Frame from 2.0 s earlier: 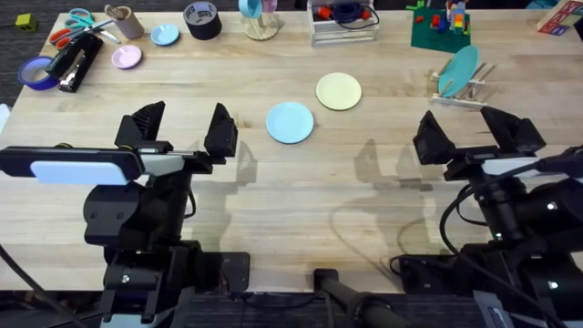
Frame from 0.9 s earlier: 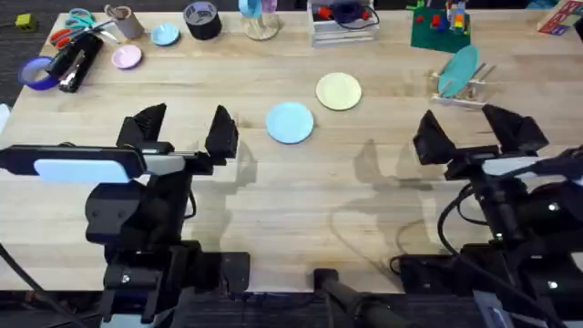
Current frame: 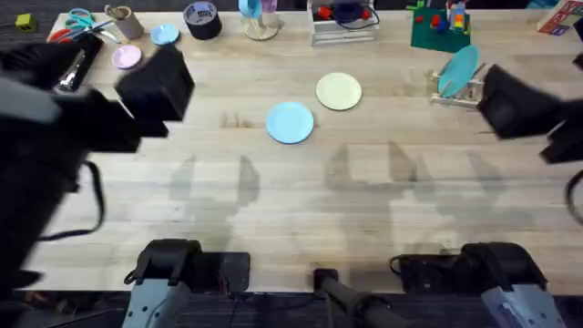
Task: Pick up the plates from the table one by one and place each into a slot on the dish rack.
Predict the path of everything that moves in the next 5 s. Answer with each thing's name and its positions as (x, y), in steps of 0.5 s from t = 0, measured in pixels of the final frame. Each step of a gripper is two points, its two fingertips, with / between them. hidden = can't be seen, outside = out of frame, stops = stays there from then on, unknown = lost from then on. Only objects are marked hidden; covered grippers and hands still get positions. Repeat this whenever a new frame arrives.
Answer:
robot's left gripper: (74, 41)/(160, 41) outside (132, 33)/(198, 25) (171, 38)/(171, 38) (211, 48)/(211, 48) (248, 81)/(248, 81) (269, 102)/(269, 102) (276, 116)/(276, 116) stops
robot's right gripper: (499, 68)/(580, 59) (503, 39)/(581, 31) (470, 63)/(534, 58) (469, 64)/(533, 58) (469, 64)/(533, 58) (469, 64)/(533, 58) (469, 64)/(533, 58) (469, 64)/(533, 58) (451, 47)/(506, 49) (372, 71)/(414, 86) (309, 92)/(347, 109)

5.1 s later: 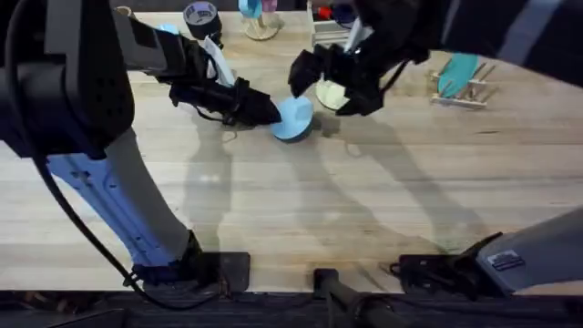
light blue plate: (292, 118) (291, 117) (290, 117) (291, 116) (310, 108) (385, 75) (469, 71) (507, 64) (543, 56) (561, 48) (548, 41)
robot's left gripper: (278, 117)/(278, 117) (278, 117)/(278, 117) (278, 117)/(278, 117) (278, 116)/(278, 116) (271, 106)/(271, 106) (247, 75)/(247, 75) (223, 76)/(223, 76) (199, 82)/(241, 80) (199, 90)/(242, 88) stops
robot's right gripper: (301, 94)/(339, 111) (291, 100)/(326, 115) (299, 110)/(308, 114) (306, 112)/(306, 112) (319, 105)/(319, 105) (408, 62)/(408, 62) (499, 70)/(499, 70) (537, 69)/(537, 69) (581, 52)/(581, 52) outside (580, 33)/(580, 33)

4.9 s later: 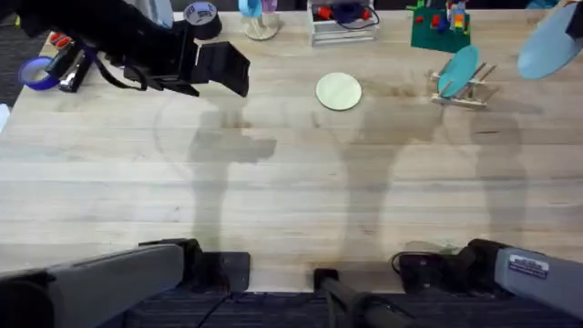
light blue plate: (552, 41) (532, 41) (521, 48) (509, 53) (500, 52) (495, 56) (483, 69) (479, 71) (473, 73) stops
robot's right gripper: outside (561, 33)/(561, 33) (548, 36)/(548, 36) (532, 44)/(532, 44) (525, 43)/(525, 43) (520, 46)/(520, 46) (503, 60)/(503, 60) (499, 61)/(499, 61) (495, 61)/(504, 61) (509, 46)/(520, 47) (540, 43)/(569, 43)

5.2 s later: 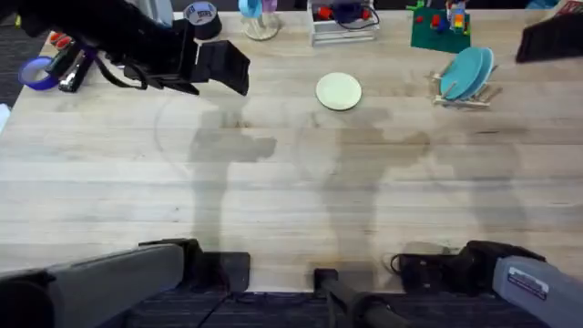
robot's left gripper: (199, 88)/(242, 86) (199, 83)/(242, 81) (228, 69)/(228, 69) (263, 57)/(263, 57) (301, 65)/(301, 65) (322, 71)/(322, 71) (328, 75)/(328, 75) (324, 84)/(324, 84) (317, 87)/(317, 87) stops
robot's right gripper: (529, 56)/outside (528, 69)/outside (477, 36)/(522, 60) (473, 30)/(515, 55) (473, 30)/(515, 55) (473, 30)/(515, 55) (473, 30)/(515, 55) (473, 30)/(515, 55) (473, 29)/(515, 55) (446, 55)/(485, 79) (384, 70)/(419, 86)

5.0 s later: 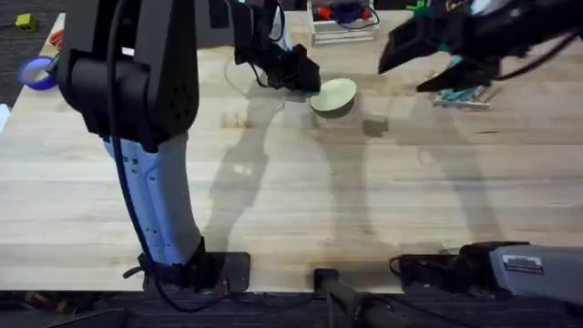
pale yellow plate: (333, 95) (333, 95) (333, 95) (333, 94) (333, 89) (359, 71) (426, 55) (488, 56) (503, 58) (535, 51) (546, 47)
robot's left gripper: (317, 86)/(317, 86) (317, 86)/(317, 86) (317, 86)/(317, 86) (317, 86)/(317, 86) (316, 86)/(316, 86) (310, 50)/(310, 50) (295, 27)/(295, 27) (279, 17)/(279, 17) (215, 74)/(215, 74) (154, 89)/(225, 100) (154, 89)/(225, 100)
robot's right gripper: (384, 70)/(419, 86) (339, 83)/(369, 97) (325, 89)/(354, 104) (337, 92)/(342, 95) (338, 93)/(338, 93) (365, 65)/(365, 65) (447, 53)/(447, 53) (502, 57)/(502, 57) (511, 59)/(511, 59) (552, 50)/(552, 50) (560, 61)/(560, 61)

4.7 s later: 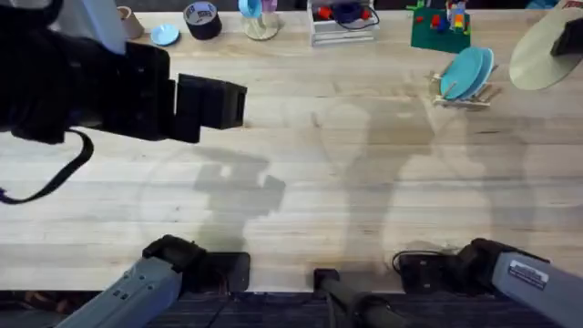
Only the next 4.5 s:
pale yellow plate: (550, 46) (543, 47) (535, 48) (528, 49) (521, 52) (514, 55) (496, 66) (493, 67) (485, 75) (485, 76)
robot's right gripper: (564, 50)/(564, 50) (554, 59)/(554, 59) (556, 42)/(556, 42) (540, 50)/(540, 50) (530, 54)/(530, 54) (528, 53)/(528, 53) (508, 62)/(508, 62) (507, 61)/(509, 61) (506, 60)/(511, 61) (511, 64)/(524, 65)

